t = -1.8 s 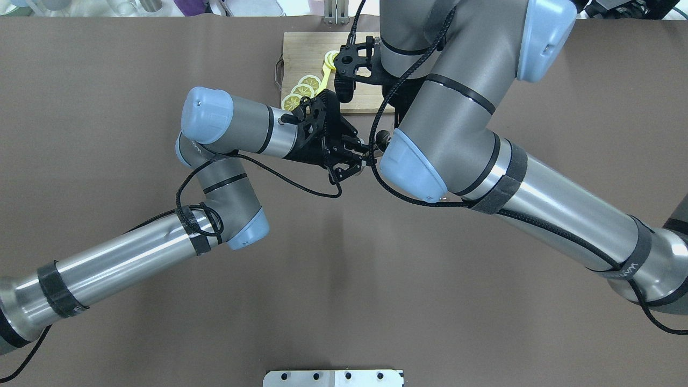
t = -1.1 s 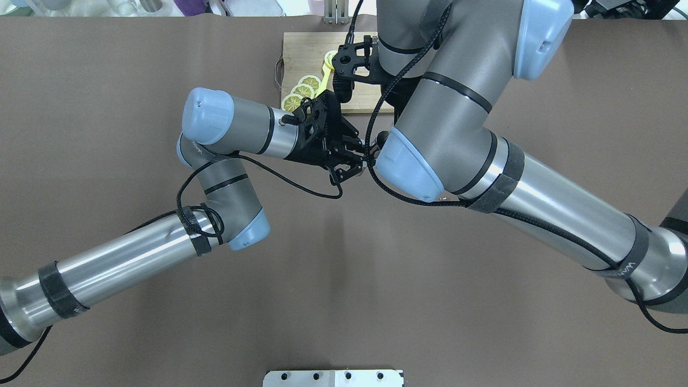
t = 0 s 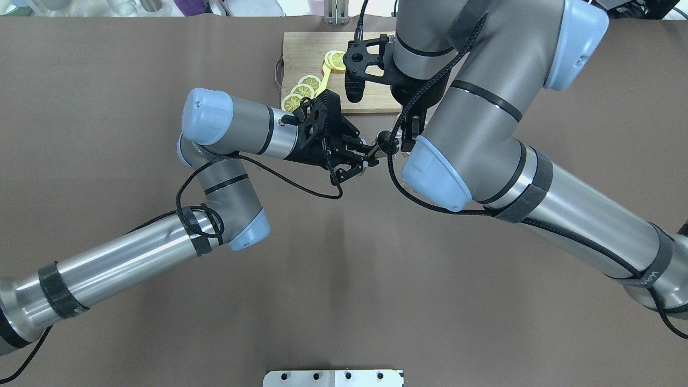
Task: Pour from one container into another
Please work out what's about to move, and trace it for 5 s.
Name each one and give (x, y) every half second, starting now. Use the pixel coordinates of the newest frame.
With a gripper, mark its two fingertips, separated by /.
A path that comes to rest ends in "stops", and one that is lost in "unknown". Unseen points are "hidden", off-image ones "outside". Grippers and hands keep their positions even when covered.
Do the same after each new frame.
steel double-cone jigger: (384, 145) (384, 145) (361, 143) (335, 133) (313, 109) (302, 94) (301, 97) (297, 97) (273, 88) (237, 91) (202, 108)
small clear glass cup: hidden (424, 121) (474, 123) (540, 133) (590, 151) (619, 166) (640, 176) (644, 177) (626, 174) (601, 180) (585, 187)
robot's left gripper: (376, 154)/(377, 163) (374, 153)/(375, 162) (354, 149)/(355, 159) (333, 139)/(334, 148) (312, 111)/(316, 120) (301, 95)/(306, 103) (302, 99)/(306, 108) (300, 100)/(305, 109) (278, 85)/(285, 93) (238, 91)/(245, 97) (200, 111)/(209, 115)
robot's right gripper: (406, 152)/(405, 130) (418, 148)/(417, 125) (463, 145)/(463, 122) (526, 153)/(524, 130) (571, 169)/(570, 145) (598, 180)/(599, 158) (618, 186)/(622, 164) (625, 184)/(630, 164) (610, 180)/(616, 160) (581, 189)/(586, 170) (567, 193)/(571, 174)

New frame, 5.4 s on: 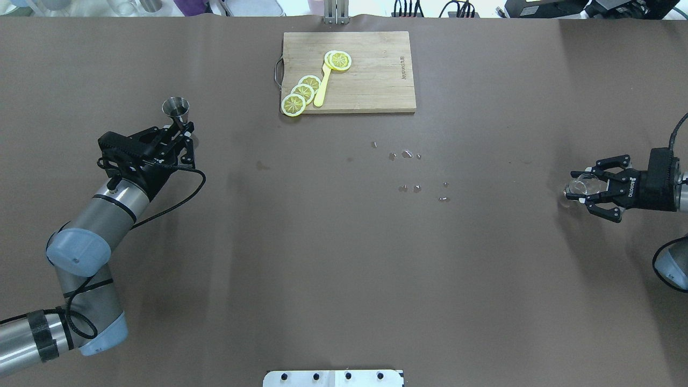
steel double-cone jigger: (181, 120) (174, 125) (147, 142) (103, 165) (82, 181) (82, 191) (84, 197) (87, 205) stops
small clear glass cup: (581, 188) (578, 189) (569, 195) stops
robot's left gripper: (183, 122)/(192, 125) (179, 123)/(188, 126) (150, 144)/(160, 147) (105, 167)/(116, 169) (79, 181)/(90, 182) (83, 191)/(93, 191) (86, 198)/(96, 198) (80, 202)/(108, 203) (73, 206)/(116, 206) (64, 204)/(108, 204) (37, 200)/(84, 201)
robot's right gripper: (564, 194)/(568, 175) (560, 197)/(564, 178) (555, 199)/(559, 180) (553, 200)/(557, 181) (552, 201)/(556, 182) (550, 201)/(554, 182) (552, 208)/(558, 176) (558, 213)/(564, 177) (581, 221)/(585, 184) (653, 237)/(656, 199) outside

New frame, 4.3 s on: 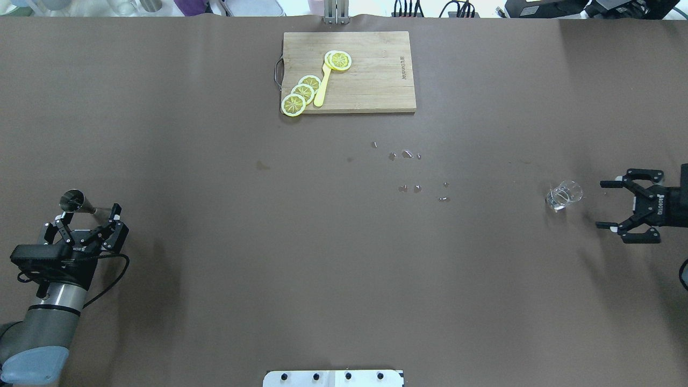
robot's left gripper: (73, 205)/(117, 205) (44, 202)/(90, 202) (41, 197)/(89, 200) (68, 182)/(117, 192) (133, 132)/(180, 150) (207, 104)/(249, 124) (216, 102)/(254, 123) (134, 65)/(172, 86) (22, 38)/(59, 59) outside outside
robot's right gripper: (620, 228)/(624, 191) outside outside outside outside outside outside outside outside outside outside

